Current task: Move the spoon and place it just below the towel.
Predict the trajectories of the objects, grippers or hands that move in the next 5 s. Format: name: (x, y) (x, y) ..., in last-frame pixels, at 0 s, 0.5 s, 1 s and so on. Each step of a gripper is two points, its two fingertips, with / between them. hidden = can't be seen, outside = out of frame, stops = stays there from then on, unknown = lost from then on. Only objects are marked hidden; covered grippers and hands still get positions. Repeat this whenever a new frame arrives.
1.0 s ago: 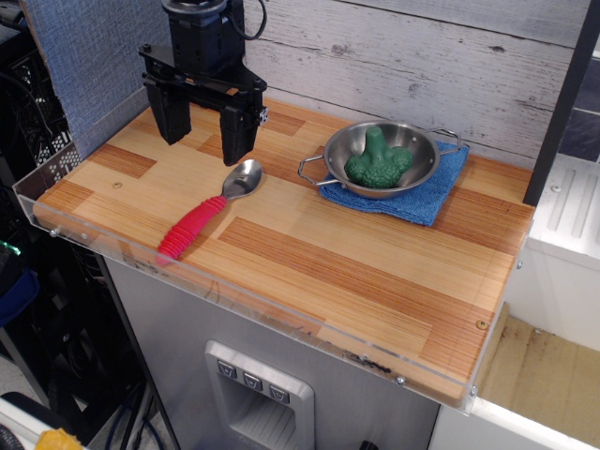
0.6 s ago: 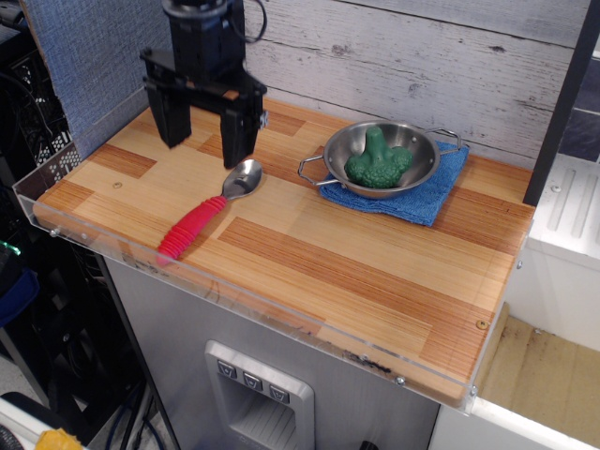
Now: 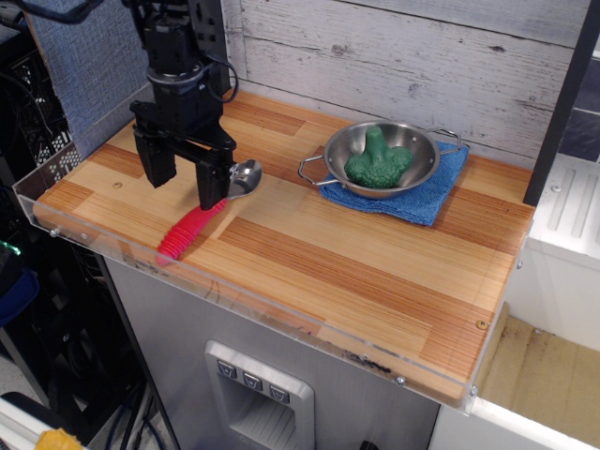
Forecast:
red-handled spoon: (208, 210) (208, 210) (208, 210) (207, 207) (205, 204) (215, 186) (301, 221) (372, 268) (374, 269) (372, 267) (373, 273)
black robot gripper: (162, 182)/(211, 205) (161, 187)/(208, 210) (164, 209)/(210, 233) (173, 211)/(209, 230) (183, 214)/(207, 226) (194, 196)/(223, 208) (277, 233)/(311, 247) (342, 288)/(377, 305) (343, 291)/(380, 308) stops

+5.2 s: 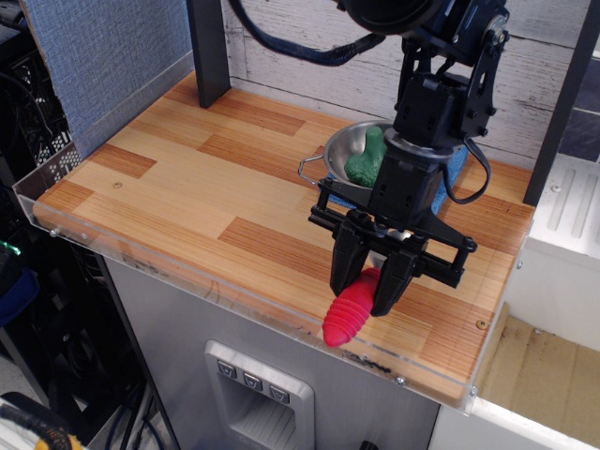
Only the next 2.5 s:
red-handled spoon: (374, 276) (390, 226) (402, 192) (390, 202) (372, 210) (354, 219)
steel two-handled pan: (382, 158) (377, 139) (369, 118) (365, 115) stops
green toy broccoli: (378, 161) (374, 148) (367, 134) (361, 133) (359, 134) (357, 135)
blue towel: (397, 179) (401, 161) (402, 143) stops
black robot gripper: (342, 293)/(379, 313) (365, 242)/(396, 255) (384, 194)/(414, 206) (356, 184)/(395, 198) (308, 175)/(357, 191) (260, 165)/(319, 183)

